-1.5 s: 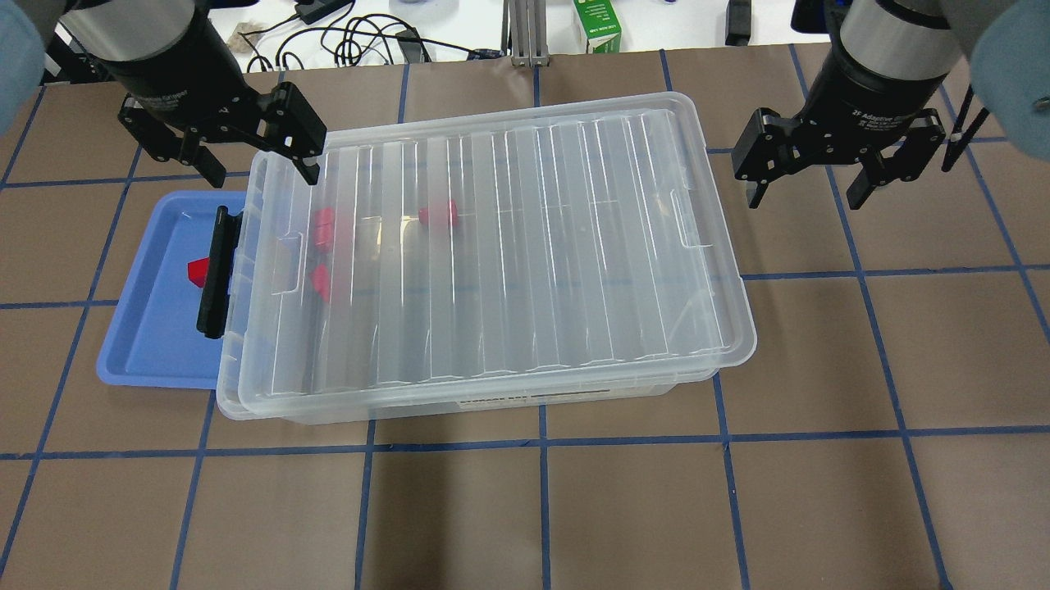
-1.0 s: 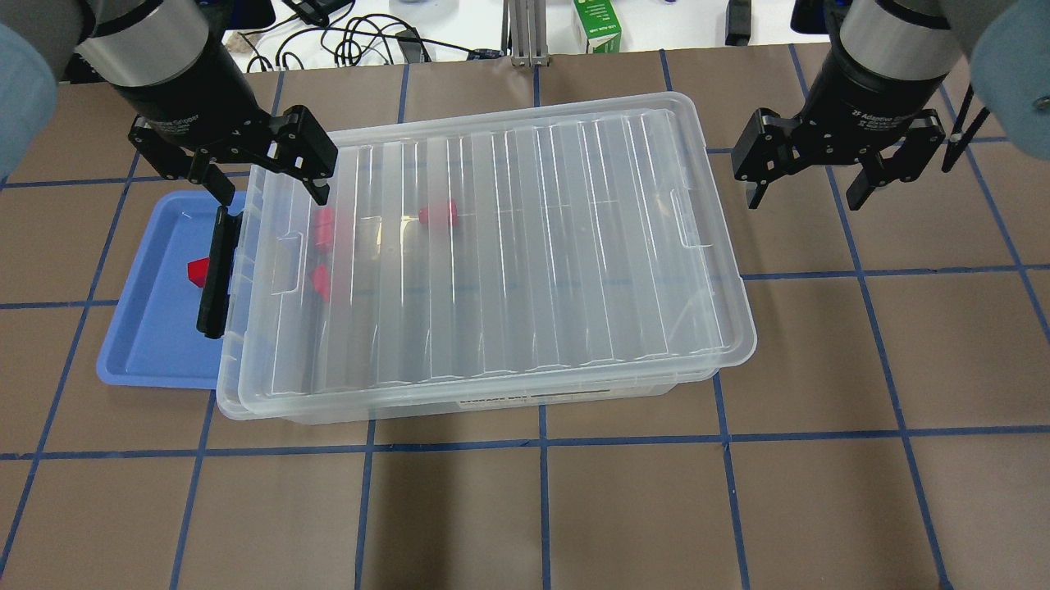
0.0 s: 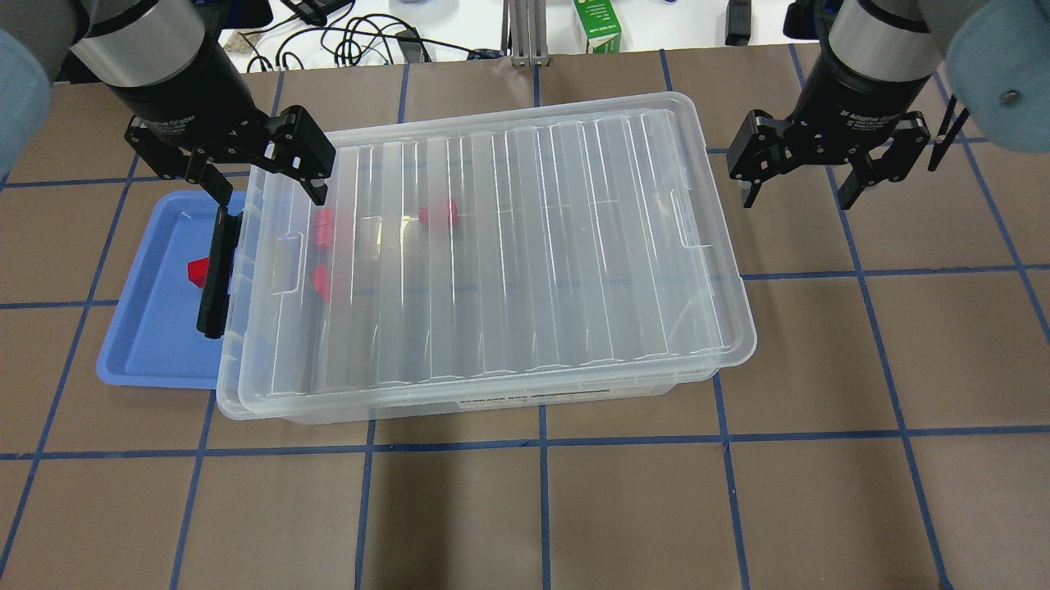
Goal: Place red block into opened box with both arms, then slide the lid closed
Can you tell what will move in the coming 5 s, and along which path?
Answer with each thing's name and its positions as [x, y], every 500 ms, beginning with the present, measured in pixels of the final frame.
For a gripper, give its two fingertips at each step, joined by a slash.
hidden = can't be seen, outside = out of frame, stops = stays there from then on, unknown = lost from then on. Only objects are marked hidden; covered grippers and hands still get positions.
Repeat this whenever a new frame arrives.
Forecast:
clear plastic lid: [484, 246] [484, 246] [484, 246] [484, 246] [486, 246] [503, 244] [529, 241] [558, 239] [585, 236] [606, 233] [625, 233]
robot's left gripper: [232, 198]/[319, 197] [231, 200]/[318, 199] [229, 200]/[317, 198] [226, 200]/[314, 197] [225, 202]/[313, 200] [225, 203]/[313, 202] [224, 202]/[313, 201] [225, 204]/[313, 203] [209, 203]/[297, 202] [86, 200]/[163, 203] [71, 187]/[125, 210]
robot's right gripper: [744, 201]/[833, 204] [720, 193]/[799, 196] [702, 184]/[773, 186] [696, 190]/[764, 191] [696, 195]/[763, 193] [709, 193]/[775, 189] [734, 185]/[801, 183] [761, 179]/[828, 179] [785, 176]/[852, 177] [809, 175]/[877, 175] [828, 175]/[897, 175]

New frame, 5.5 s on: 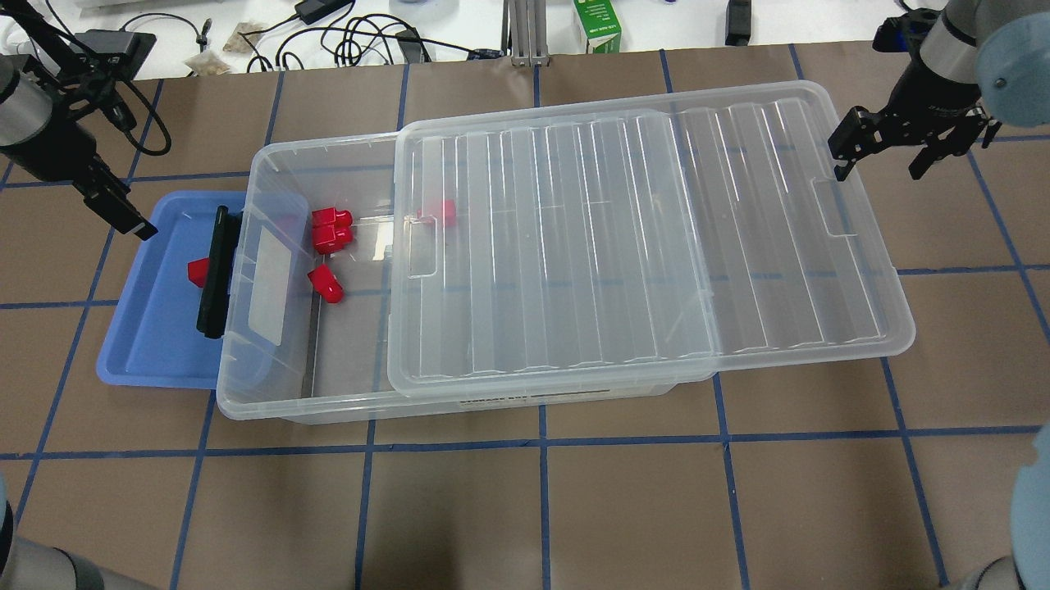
red block: [203, 272] [203, 272] [203, 272] [203, 272] [203, 272] [203, 272] [180, 247] [165, 240] [246, 252] [281, 266] [314, 279]
robot's left gripper: [124, 198]/[150, 235] [171, 243]/[186, 281] [194, 254]/[208, 290] [196, 254]/[211, 288] [203, 250]/[217, 286] [208, 257]/[215, 275] [182, 236]/[190, 250] [162, 225]/[177, 236] [239, 237]/[264, 240] [302, 269]/[327, 269] [322, 271]/[345, 271]
robot's right gripper: [836, 176]/[905, 175] [838, 170]/[908, 169] [844, 169]/[917, 167] [869, 169]/[953, 168] [878, 174]/[966, 172] [876, 181]/[964, 179] [873, 187]/[961, 186] [848, 191]/[937, 192] [826, 194]/[915, 195] stops

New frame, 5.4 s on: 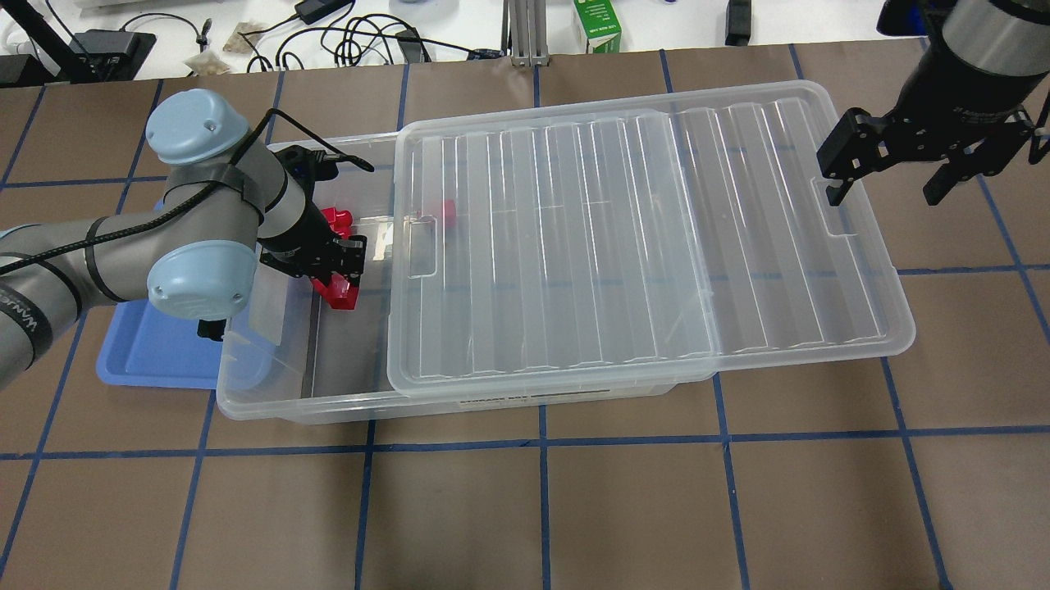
clear plastic lid: [632, 233] [632, 233] [632, 233] [632, 233] [632, 233] [632, 233] [632, 233] [629, 233] [605, 235] [565, 238] [528, 242]
red block: [341, 290] [351, 305] stops
robot's left gripper: [333, 282]/[355, 280] [336, 289]/[362, 287] [302, 253]/[361, 249] [237, 192]/[313, 187] [183, 158]/[276, 156] [176, 168]/[271, 169] [167, 171]/[259, 177] [189, 170]/[277, 172] [202, 190]/[287, 192] [189, 199]/[277, 202] [187, 208]/[276, 210]
robot's right gripper: [828, 200]/[917, 200] [828, 201]/[917, 200] [828, 201]/[916, 200] [843, 203]/[932, 201] [863, 193]/[947, 187] [893, 195]/[968, 184] [879, 216]/[948, 205] [869, 225]/[938, 215] [851, 223]/[918, 218] [807, 222]/[875, 220] [765, 222]/[834, 222]

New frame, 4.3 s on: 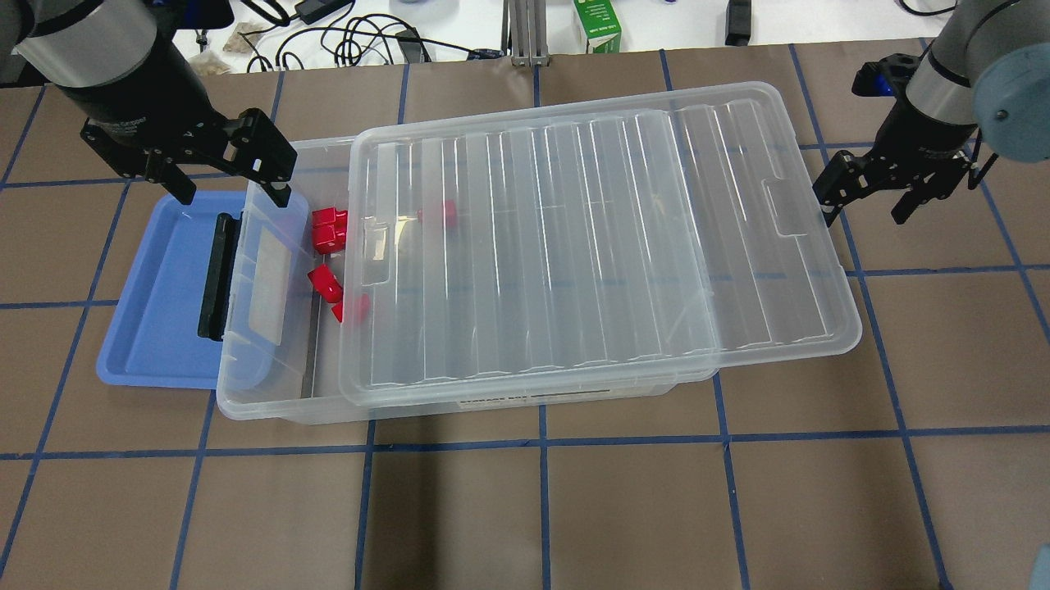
clear plastic lid: [582, 236] [541, 240] [510, 244] [486, 246] stops
robot's right gripper: [825, 222]/[892, 220] [784, 221]/[853, 220] [745, 224]/[815, 224] [728, 226]/[797, 225] [727, 225]/[796, 224] [738, 196]/[812, 195] [731, 196]/[812, 198] [735, 206]/[821, 209] [741, 209]/[827, 211] [751, 210]/[839, 210] [753, 209]/[840, 209]

